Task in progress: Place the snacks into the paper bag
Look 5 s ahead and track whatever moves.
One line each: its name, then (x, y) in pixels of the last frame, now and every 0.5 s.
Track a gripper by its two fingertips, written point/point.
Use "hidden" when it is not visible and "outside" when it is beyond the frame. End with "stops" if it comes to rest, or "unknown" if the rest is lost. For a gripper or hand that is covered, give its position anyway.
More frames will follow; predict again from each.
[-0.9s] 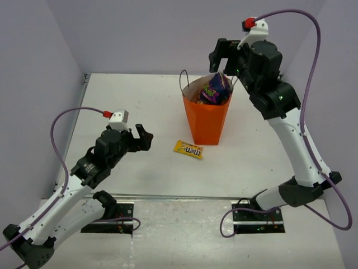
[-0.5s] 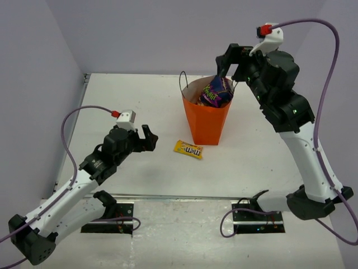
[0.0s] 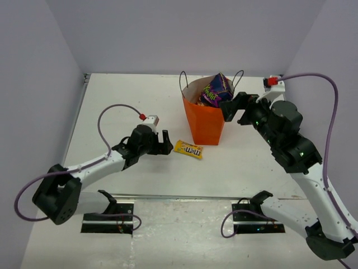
yellow M&M's packet: (189, 150) (189, 150) (194, 152) (199, 155) (201, 156) (201, 157) (200, 157) (201, 153) (203, 114) (206, 90) (201, 105)
robot's left gripper: (156, 145)/(172, 147) (170, 145)/(184, 146) (181, 144)/(186, 144) (187, 149)/(187, 149) (179, 145)/(191, 145) (159, 124)/(174, 128) (145, 125)/(162, 129) (139, 126)/(157, 129) (138, 125)/(156, 129) (134, 125)/(153, 129) (133, 126)/(152, 130)
robot's right gripper: (221, 103)/(242, 103) (227, 125)/(246, 124) (220, 145)/(236, 146) (220, 145)/(236, 146) (212, 160)/(228, 165) (207, 158)/(221, 164) (205, 158)/(207, 159) (209, 156)/(209, 156) (213, 116)/(213, 116) (215, 91)/(215, 91) (210, 80)/(233, 82)

